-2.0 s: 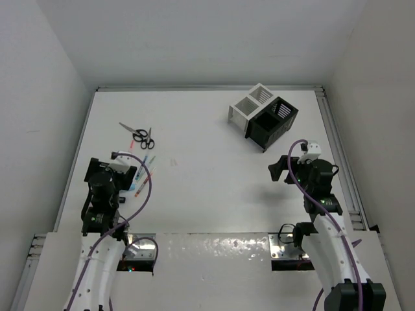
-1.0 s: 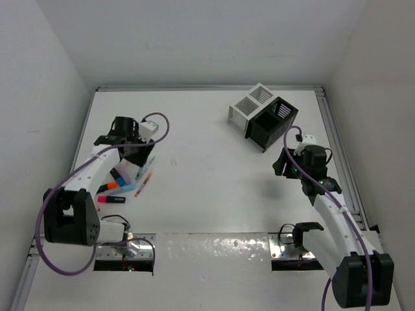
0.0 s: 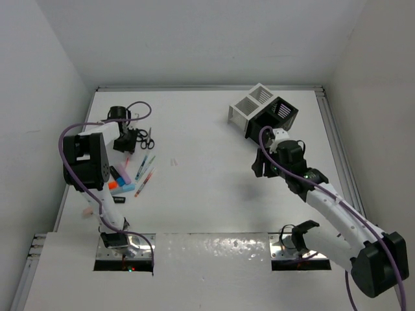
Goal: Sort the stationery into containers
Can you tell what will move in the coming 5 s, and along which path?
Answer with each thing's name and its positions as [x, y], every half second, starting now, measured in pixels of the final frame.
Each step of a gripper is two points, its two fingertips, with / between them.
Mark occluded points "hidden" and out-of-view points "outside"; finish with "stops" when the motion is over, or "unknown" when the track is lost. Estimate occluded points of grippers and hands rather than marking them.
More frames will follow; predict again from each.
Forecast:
pink pen: [129, 155] [128, 155] [107, 116] [109, 124] [111, 127] [112, 128] [112, 128] [119, 126] [120, 124] [127, 122] [156, 132]
pinkish pen cap: [175, 162] [175, 162] [175, 162] [175, 162] [175, 162] [176, 162] [177, 163] [179, 163] [181, 164] [192, 159] [202, 98]
robot's left gripper: [124, 152]/[131, 153] [127, 151]/[129, 151] [106, 110]/[108, 110] [110, 119]/[112, 119] [111, 121]/[113, 121] [112, 122]/[114, 122] [111, 122]/[113, 122] [120, 121]/[122, 121] [119, 117]/[121, 117] [129, 117]/[131, 117] [159, 130]/[160, 131]
robot's right gripper: [252, 166]/[265, 164] [222, 154]/[234, 150] [179, 156]/[184, 154] [175, 159]/[180, 157] [174, 158]/[179, 155] [176, 159]/[179, 158] [179, 158]/[182, 157] [181, 158]/[182, 158] [183, 159]/[184, 159] [195, 155]/[195, 155] [203, 93]/[204, 93]

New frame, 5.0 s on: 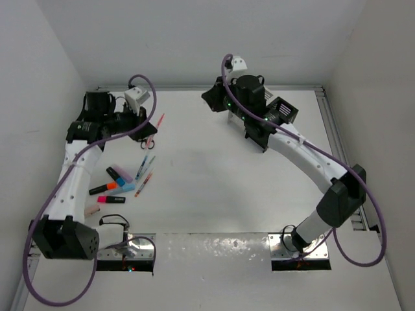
pink pen: [154, 132] [178, 134] [186, 134] [189, 134] [191, 132] [191, 130] [192, 131] [193, 135] [186, 120] [182, 114] [182, 117]
pinkish pen cap: [202, 98] [193, 101] [192, 102] [193, 103] [193, 104] [192, 107] [193, 111] [194, 117] [189, 101] [186, 95] [186, 99]
robot's left gripper: [156, 129]/[158, 130] [182, 131]/[183, 133] [188, 127]/[189, 128] [191, 130]/[192, 131] [192, 128]/[193, 129] [191, 126]/[192, 127] [191, 123]/[192, 124] [192, 129]/[193, 130] [185, 116]/[187, 117] [182, 110]/[183, 112] [182, 115]/[183, 117]
robot's right gripper: [204, 95]/[204, 95] [196, 92]/[196, 92] [191, 98]/[191, 98] [195, 95]/[195, 95] [194, 97]/[195, 97] [194, 99]/[195, 99] [193, 104]/[194, 104] [193, 114]/[194, 114] [187, 148]/[187, 148] [193, 153]/[195, 151] [195, 123]/[207, 113]

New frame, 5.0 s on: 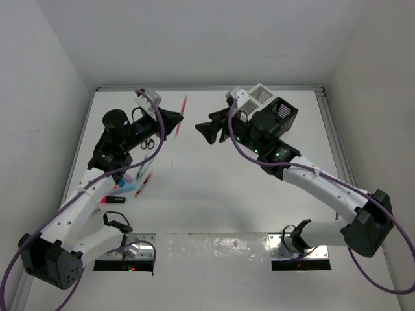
pink pen: [182, 117] [185, 121] [185, 121] [262, 95] [282, 102] [279, 107] [278, 109] hidden [278, 109] stops
pinkish pen cap: [186, 98] [192, 105] [191, 104] hidden hidden hidden hidden hidden [281, 97] stops
robot's left gripper: [181, 114]/[183, 116] [186, 120]/[187, 121] [178, 112]/[195, 130] [161, 116]/[184, 130] [147, 129]/[172, 136] [146, 130]/[171, 137] [146, 129]/[171, 136] [157, 136]/[166, 138] [154, 151]/[165, 154] [141, 161]/[147, 163] [145, 165]/[149, 167]
robot's right gripper: [196, 125]/[208, 115] [183, 114]/[193, 105] [183, 110]/[184, 110] [259, 84]/[261, 84] [290, 91]/[291, 91] [284, 100]/[285, 100] [277, 98]/[287, 100] [275, 93]/[279, 93] [230, 137]/[239, 135] [214, 152]/[223, 148] [211, 154]/[219, 150]

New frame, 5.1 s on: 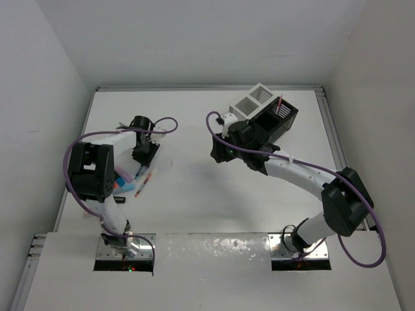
green pen: [147, 168] [147, 168] [140, 158] [124, 138] [119, 127] [120, 126] [130, 129] [156, 140] [182, 149] [198, 146] [201, 143]
clear pen cap: [172, 162] [172, 162] [172, 162] [172, 162] hidden hidden hidden hidden [227, 102] [207, 106] [203, 109]
robot's left gripper: [146, 164]/[149, 166] [148, 166]/[149, 167] [150, 141]/[152, 142] [114, 119]/[116, 119] [119, 122]/[121, 122] [119, 121]/[121, 121] [122, 119]/[124, 119] [152, 115]/[153, 115] [186, 146]/[187, 148] [201, 142]/[202, 143] [203, 138]/[204, 139]
robot's right gripper: [211, 154]/[219, 150] [209, 157]/[217, 153] [192, 143]/[200, 140] [163, 150]/[172, 145] [167, 163]/[173, 159] [167, 165]/[170, 163] [176, 166]/[176, 165] [224, 111]/[225, 111] [225, 102]/[226, 102] [206, 107]/[206, 107] [204, 109]/[204, 109]

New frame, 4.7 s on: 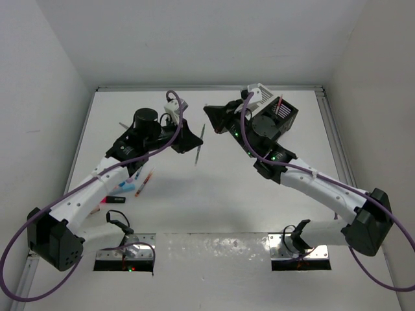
green pen: [200, 144] [201, 142] [199, 142] [198, 141] [197, 140] [193, 128] [186, 106] [185, 117] [186, 124] [187, 127] [213, 115]
clear pen cap: [206, 107] [202, 110] [201, 113] [200, 114] [199, 116] [194, 107] [187, 85] [189, 98] [191, 107] [192, 110] hidden
robot's left gripper: [202, 140]/[203, 141] [202, 138]/[203, 138] [200, 137]/[201, 138] [198, 136]/[200, 137] [197, 133]/[198, 134] [195, 134]/[197, 135] [186, 101]/[188, 102] [183, 113]/[185, 114] [187, 122]/[188, 123] [189, 126]/[191, 127] [180, 115]/[199, 130]
robot's right gripper: [206, 106]/[207, 106] [203, 110]/[203, 110] [201, 113]/[202, 113] [200, 115]/[201, 115] [198, 116]/[198, 116] [198, 122]/[198, 122] [195, 163]/[195, 163] [207, 135]/[218, 127] [192, 113]/[203, 105] [185, 113]/[187, 112] [199, 106]/[200, 105]

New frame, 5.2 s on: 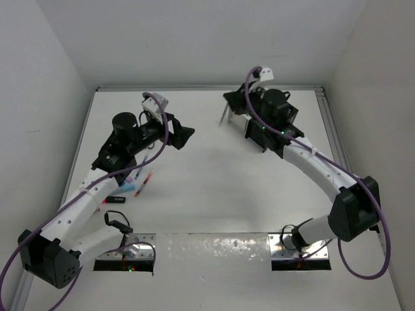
green pen: [226, 108] [281, 96] [280, 105] hidden hidden hidden [279, 108] stops
blue pen: [142, 166] [142, 166] [142, 166] [142, 166] [142, 166] [142, 166] [142, 166] [143, 166] [165, 130] [192, 133] [198, 133]
robot's left gripper: [174, 115]/[194, 129] [155, 123]/[178, 131] [147, 127]/[170, 132] [146, 127]/[169, 131] [139, 132]/[160, 135] [137, 158]/[149, 163] [136, 164]/[147, 169] [143, 166]/[145, 167] [165, 130]/[167, 131] [192, 134]/[194, 135] [199, 134]/[200, 135]
robot's right gripper: [225, 94]/[226, 94] [288, 78]/[289, 78] [288, 95]/[289, 96] [280, 100]/[290, 102] [268, 94]/[284, 95] [233, 140]/[243, 137] [232, 150]/[241, 146] [233, 151]/[243, 147] [218, 140]/[231, 136] [198, 121]/[210, 120] [195, 122]/[200, 122]

